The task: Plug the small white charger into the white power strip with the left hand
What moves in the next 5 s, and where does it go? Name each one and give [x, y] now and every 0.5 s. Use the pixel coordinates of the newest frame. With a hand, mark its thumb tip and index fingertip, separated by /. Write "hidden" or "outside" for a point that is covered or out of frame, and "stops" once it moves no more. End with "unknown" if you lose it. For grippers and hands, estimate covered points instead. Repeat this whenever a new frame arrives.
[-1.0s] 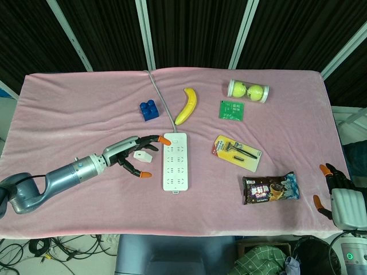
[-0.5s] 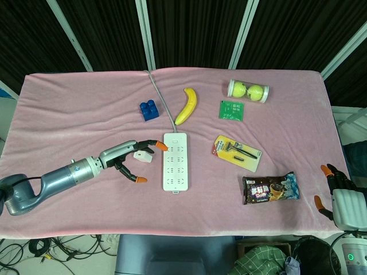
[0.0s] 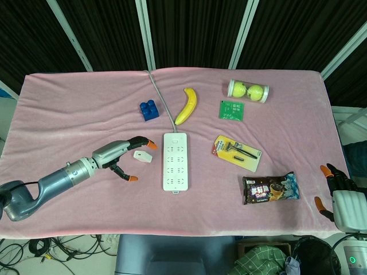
small white charger: [143, 156] [143, 156] [143, 156] [143, 156] [143, 156] [143, 156] [143, 156] [145, 154] [152, 145] [165, 137] [170, 139]
left robot hand: [138, 179]/[157, 148] [121, 166]/[136, 139] [128, 163]/[138, 142] [136, 161]/[143, 144] [138, 160]/[144, 148] [139, 161]/[144, 150] [141, 160]/[144, 150] [143, 158]/[146, 148] [151, 149]/[155, 139] [165, 142]/[169, 132] [168, 146]/[173, 135]

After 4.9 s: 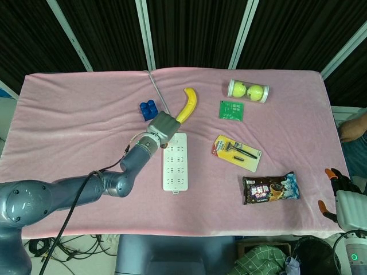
small white charger: [170, 139] [171, 142] [171, 143] [170, 144] [171, 145] stops
left robot hand: [168, 145]/[173, 134] [169, 148]/[174, 137] [170, 149]/[174, 138] [169, 149]/[174, 139] [170, 150]/[174, 139] [170, 151]/[174, 140] [170, 151]/[174, 141] [171, 153]/[175, 141] [170, 154]/[177, 140] [167, 153]/[179, 134] [163, 152]/[181, 127]

